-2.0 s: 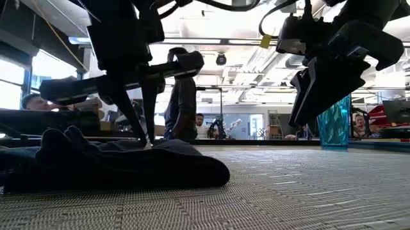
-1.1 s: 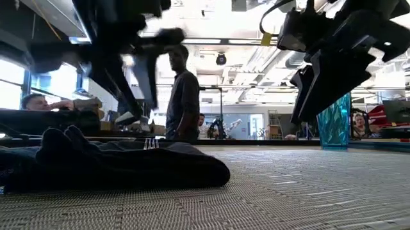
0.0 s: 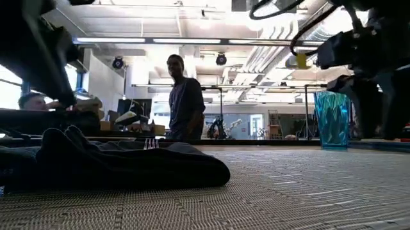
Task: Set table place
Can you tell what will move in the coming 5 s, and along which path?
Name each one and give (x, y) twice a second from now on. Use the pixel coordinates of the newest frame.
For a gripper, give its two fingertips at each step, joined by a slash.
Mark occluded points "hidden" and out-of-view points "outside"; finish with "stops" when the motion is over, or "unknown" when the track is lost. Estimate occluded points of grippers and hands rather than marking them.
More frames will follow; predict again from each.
fork: (151, 149) (151, 149) (141, 149) (127, 150) (115, 149) stops
dark folded napkin: (112, 164) (112, 164) (90, 162) (74, 159) (67, 157) stops
grey woven placemat: (215, 187) (215, 187) (208, 183) (206, 185) stops
left gripper: (67, 108)/(75, 103) (3, 141)/(28, 142) (35, 151)/(50, 147) (34, 138)/(48, 135) (79, 105)/(93, 102) (137, 93)/(146, 90) (126, 85)/(133, 82) (116, 77)/(120, 75) (106, 91)/(115, 91) (90, 121)/(101, 120) (86, 137)/(95, 137)
right gripper: (365, 137)/(389, 139) (382, 157)/(403, 162) (381, 148)/(401, 149) (390, 146)/(403, 147) (346, 127)/(365, 127) (309, 134)/(317, 133) (294, 129)/(300, 130) (279, 125)/(283, 127) (268, 123)/(272, 126) (262, 120)/(267, 124) (263, 120)/(268, 125)

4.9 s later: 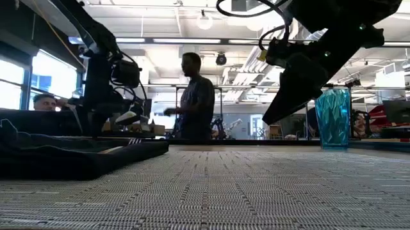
knife with wooden handle: (86, 137) (86, 137) (86, 121) (128, 87) (200, 10) (224, 32) (223, 38) (233, 35) (246, 31) (267, 28) (284, 25)
left gripper: (85, 137)/(95, 137) (88, 139)/(93, 139) (100, 125)/(104, 125) (147, 83)/(150, 82) (202, 0)/(207, 0) outside outside outside outside outside (236, 29)/(244, 7)
right gripper: (263, 120)/(268, 125) (263, 120)/(268, 125) (270, 105)/(274, 111) (279, 59)/(278, 77) (277, 45)/(277, 60) (230, 26)/(243, 38) (213, 32)/(225, 42) (221, 33)/(229, 40) (232, 36)/(237, 40) (250, 43)/(253, 48) (264, 48)/(267, 53)

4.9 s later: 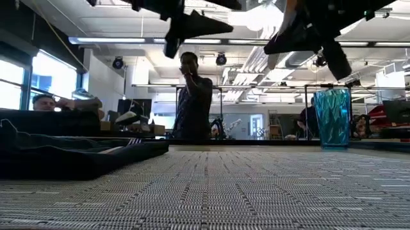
knife with wooden handle: (284, 26) (286, 24) (288, 23) (290, 22) (277, 16) (274, 19) (272, 24) (264, 22) (261, 18) (265, 13) (268, 7)
left gripper: (233, 29)/(242, 8) (249, 28)/(255, 5) (265, 28)/(268, 3) (281, 27)/(282, 0) (279, 28)/(281, 1) (278, 28)/(279, 10) (276, 27)/(277, 20) (275, 17)/(276, 13) (275, 10)/(276, 7) (275, 6)/(276, 4) (275, 2)/(277, 1)
right gripper: (264, 49)/(266, 54) (266, 48)/(269, 53) (267, 47)/(271, 52) (269, 46)/(273, 50) (257, 44)/(261, 49) (255, 39)/(258, 46) (266, 28)/(269, 36) (283, 24)/(286, 31) (296, 19)/(300, 25) (303, 10)/(309, 19) (310, 2)/(317, 13)

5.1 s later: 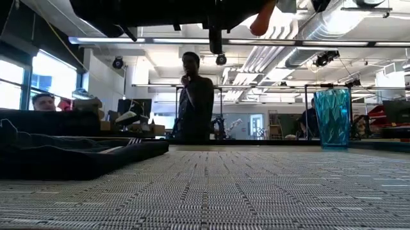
fork: (115, 149) (115, 149) (115, 149) (115, 149) (121, 149) (129, 149) (161, 151) stops
dark folded napkin: (67, 157) (67, 157) (67, 157) (67, 157) (70, 157) (76, 158) (102, 161) stops
grey woven placemat: (205, 185) (205, 185) (205, 185) (205, 185) (206, 186) (209, 186) (216, 187) stops
knife with wooden handle: (269, 6) (277, 9) (311, 16) (359, 64) (378, 102) (378, 135) (372, 149) (374, 149) (377, 149) (379, 149) (381, 155)
left gripper: (275, 1)/(277, 0) (279, 2)/(280, 0) (272, 16)/(278, 2) (258, 27)/(263, 14) (256, 46)/(262, 34) (262, 69)/(270, 58) (261, 72)/(268, 62) (259, 148)/(262, 144) (254, 156)/(258, 151) (251, 160)/(255, 155) (251, 160)/(255, 155)
right gripper: (311, 0)/(319, 11) (315, 5)/(322, 13) (304, 6)/(313, 8) (353, 75)/(361, 78) (373, 116)/(380, 119) (373, 139)/(381, 142) (377, 156)/(386, 159) (376, 156)/(385, 159) (382, 157)/(391, 160) (382, 153)/(393, 160) (376, 150)/(395, 157)

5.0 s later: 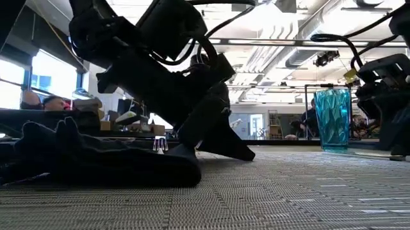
fork: (160, 151) (160, 151) (154, 151) (137, 152) (137, 152) (135, 152) (129, 151) (117, 150) (107, 150) stops
dark folded napkin: (99, 162) (99, 162) (94, 164) (85, 168) (85, 168) (82, 167) (76, 164) (69, 162) (64, 160) stops
grey woven placemat: (214, 187) (214, 187) (212, 188) (210, 189) (210, 189) (209, 189) (207, 189) stops
left gripper: (251, 160)/(255, 155) (251, 160)/(255, 155) (235, 147)/(239, 142) (158, 100)/(162, 96) (73, 137)/(83, 134) (19, 159)/(32, 156) (11, 159)/(24, 155) (23, 133)/(34, 129) (34, 113)/(46, 110) (27, 136)/(47, 136) (35, 137)/(42, 137)
right gripper: (376, 150)/(395, 157) (389, 148)/(406, 152) (364, 126)/(376, 134) (384, 135)/(402, 137) outside outside outside outside outside (404, 144)/(409, 147) (399, 144)/(409, 147)

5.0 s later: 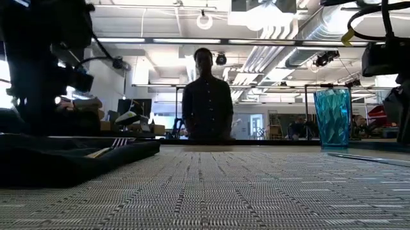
spoon with wooden handle: hidden (67, 69) (152, 38) (179, 59) (201, 76) (205, 76) (210, 77) (235, 88) (316, 91) (346, 132) (360, 145)
left gripper: (35, 137)/(42, 137) (85, 73)/(89, 72) (140, 52)/(146, 47) (163, 71)/(170, 65) (184, 85)/(190, 79) (189, 84)/(195, 77) (193, 83)/(199, 76) (184, 76)/(193, 65) (151, 55)/(159, 43) (145, 54)/(154, 45) (148, 57)/(157, 48)
right gripper: (399, 144)/(409, 147) (362, 63)/(357, 86) (274, 27)/(275, 48) (233, 51)/(237, 70) (200, 71)/(208, 88) (202, 74)/(209, 87) (204, 77)/(209, 86) (229, 91)/(235, 98) (309, 96)/(316, 102) (330, 137)/(338, 144) (346, 151)/(356, 158)

